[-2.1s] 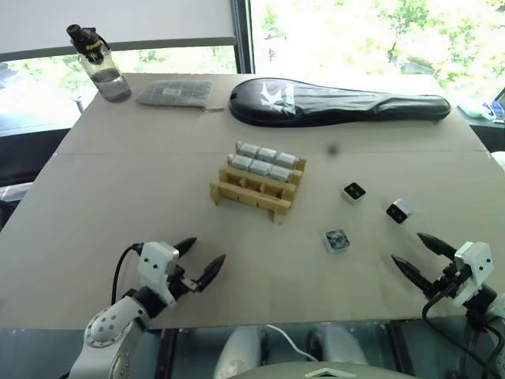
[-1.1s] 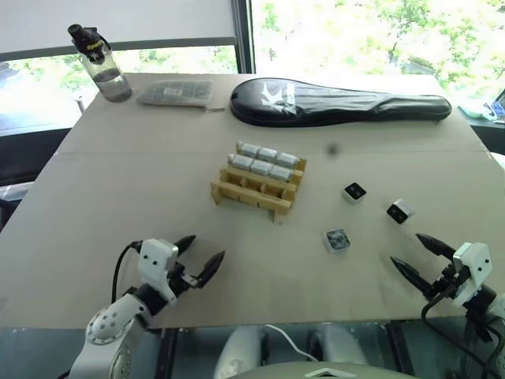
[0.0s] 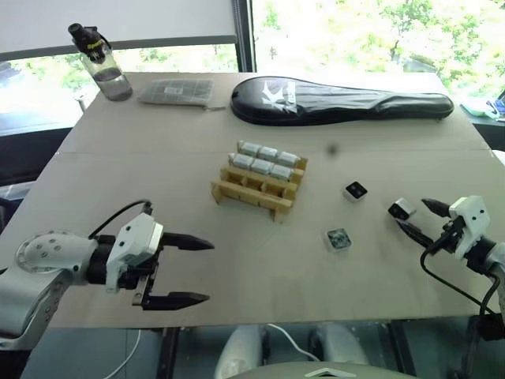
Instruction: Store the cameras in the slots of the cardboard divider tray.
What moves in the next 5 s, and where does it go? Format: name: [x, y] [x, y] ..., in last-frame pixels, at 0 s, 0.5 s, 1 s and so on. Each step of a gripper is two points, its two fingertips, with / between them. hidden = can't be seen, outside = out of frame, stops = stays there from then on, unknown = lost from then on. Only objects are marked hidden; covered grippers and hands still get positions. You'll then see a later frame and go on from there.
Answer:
small silver cube camera: [402, 210] [402, 208] [333, 181] [247, 149] [222, 158] [216, 171] [217, 177] [221, 178] [227, 177] stops
small silver cube camera: [338, 240] [338, 240] [337, 239] [336, 239] [331, 237] [328, 236] [326, 236] [329, 237] [333, 237] stops
small silver cube camera: [355, 192] [355, 192] hidden hidden hidden [343, 186] [342, 186] [342, 186] hidden [349, 188] [349, 188]
left gripper: [215, 247]/[210, 298] [221, 237]/[218, 285] [192, 218]/[196, 261] [155, 196]/[168, 233] [134, 198]/[151, 232] [131, 203]/[148, 236] [129, 204]/[146, 238] [139, 200]/[154, 235] [167, 189]/[175, 225] [194, 180]/[196, 217] [192, 184]/[193, 221]
right gripper: [395, 220]/[421, 199] [403, 213]/[413, 205] [335, 186]/[344, 176] [249, 155]/[257, 141] [224, 166]/[231, 151] [217, 177]/[225, 163] [220, 183]/[229, 167] [237, 178]/[249, 157] [294, 190]/[312, 170] [346, 239]/[377, 223] [323, 250]/[352, 231]

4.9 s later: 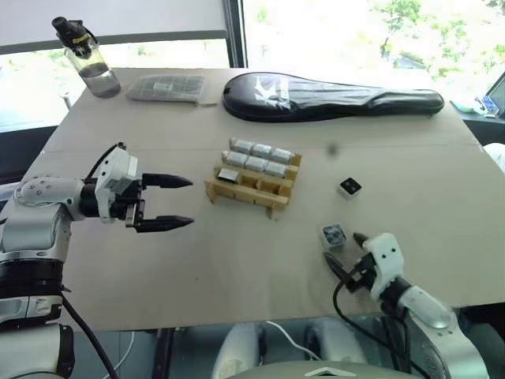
small silver cube camera: [333, 236] [333, 233] [337, 230] [271, 180] [261, 189] [261, 195] [260, 202] [256, 205] [253, 207] [252, 209] [256, 189]
left gripper: [193, 184]/[195, 220] [187, 186]/[188, 223] [190, 186]/[191, 222] [259, 156]/[269, 180] [255, 163]/[260, 186] [255, 176]/[256, 200] [253, 184]/[249, 209] [251, 189]/[248, 212] [250, 192]/[247, 212] [249, 195]/[248, 208] [251, 175]/[252, 190]
right gripper: [324, 253]/[353, 233] [319, 238]/[347, 222] [327, 235]/[346, 223] [271, 194]/[269, 164] [264, 204]/[257, 174] [264, 208]/[257, 180] [263, 214]/[256, 187] [259, 216]/[252, 190] [257, 217]/[250, 191] [257, 221]/[247, 186] [292, 218]/[303, 174]

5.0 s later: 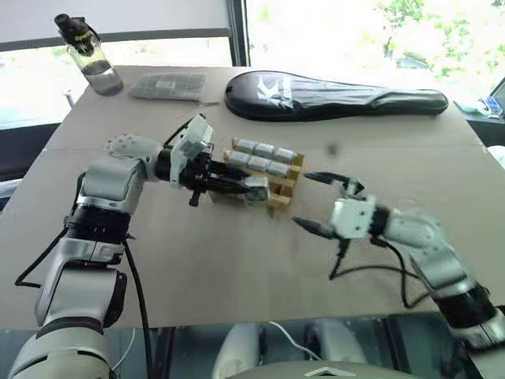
small silver cube camera: [256, 189] [264, 173] [263, 174] [257, 175] [253, 173] [260, 178] [258, 179] [256, 181] [252, 182] stops
left gripper: [251, 175]/[252, 190] [260, 161]/[261, 175] [261, 162]/[261, 176] [254, 163]/[255, 178] [252, 161]/[251, 176] [256, 167]/[256, 182] [251, 158]/[251, 180] [244, 146]/[245, 177] [220, 156]/[221, 191] [192, 208]/[193, 245] [172, 214]/[184, 254]
right gripper: [292, 218]/[303, 174] [368, 287]/[381, 249] [375, 287]/[390, 246] [373, 281]/[391, 241] [370, 278]/[387, 238] [370, 276]/[389, 237] [370, 274]/[389, 235] [369, 271]/[388, 232] [369, 270]/[388, 230] [340, 241]/[356, 202] [280, 200]/[290, 161]

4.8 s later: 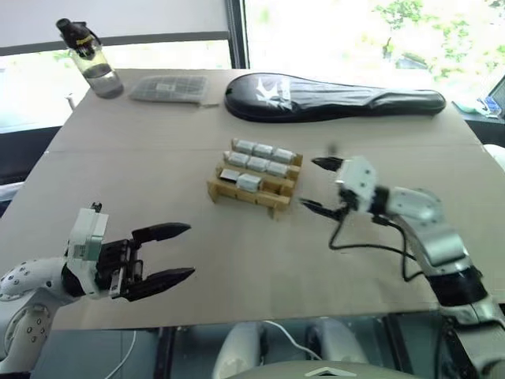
small silver cube camera: [230, 176] [228, 177] [226, 177] [224, 176] [222, 176] [221, 176] [221, 175] [219, 176] stops
small silver cube camera: [249, 183] [248, 183] [246, 180] [245, 178] [245, 175] [244, 175] [243, 175] [241, 173] [238, 168] [237, 165] [236, 172]
left gripper: [191, 227]/[196, 269] [144, 196]/[166, 232] [144, 194]/[168, 231] [145, 193]/[169, 229] stops
right gripper: [299, 200]/[311, 160] [252, 201]/[259, 161] [250, 195]/[257, 163] [249, 190]/[255, 165] [249, 186]/[255, 167] [247, 184]/[252, 168] [245, 182]/[250, 169] [243, 177]/[247, 166] [241, 171]/[247, 160] [239, 168]/[248, 159] [238, 177]/[248, 166]

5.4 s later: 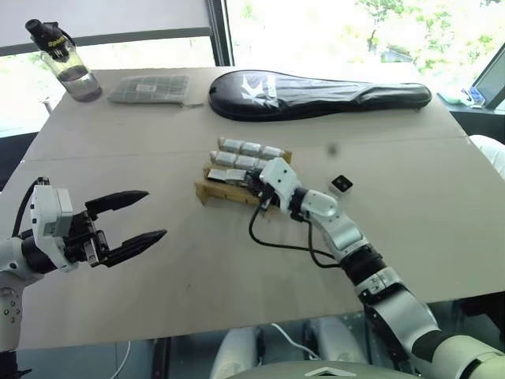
small silver cube camera: [236, 177] [244, 179] [247, 178] [247, 178] [248, 178] [248, 178] [245, 178] hidden hidden [245, 178] hidden
small silver cube camera: [341, 186] [345, 186] [349, 187] [349, 187] [330, 181] [285, 164] [263, 171] [256, 177] [263, 180] [274, 174] [269, 175]
left gripper: [149, 193]/[167, 231] [164, 187]/[178, 226] [185, 182]/[191, 224] [198, 183]/[197, 225] [208, 174]/[210, 211] [240, 145]/[249, 175] [253, 151]/[259, 183] [252, 163]/[257, 187] [260, 167]/[264, 183] [269, 162]/[275, 177] [265, 165]/[269, 180]
right gripper: [238, 183]/[248, 171] [300, 186]/[326, 167] [345, 190]/[374, 172] [340, 195]/[362, 181] [323, 188]/[339, 174] [283, 175]/[288, 151] [267, 185]/[264, 157] [261, 191]/[255, 162] [261, 200]/[260, 164] [288, 203]/[305, 164] [325, 225]/[350, 194]

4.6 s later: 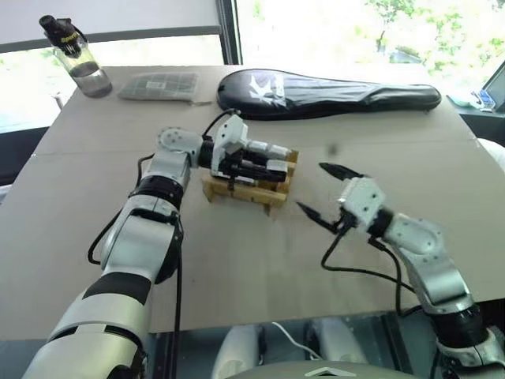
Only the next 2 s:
small silver cube camera: [245, 178] hidden hidden hidden [256, 177]
small silver cube camera: [276, 171] [267, 176] [273, 179] stops
left gripper: [271, 160]/[277, 175] [264, 166]/[267, 181] [269, 169]/[274, 185] [271, 168]/[277, 186] [276, 163]/[275, 196]
right gripper: [297, 202]/[319, 163] [332, 231]/[358, 201] stops

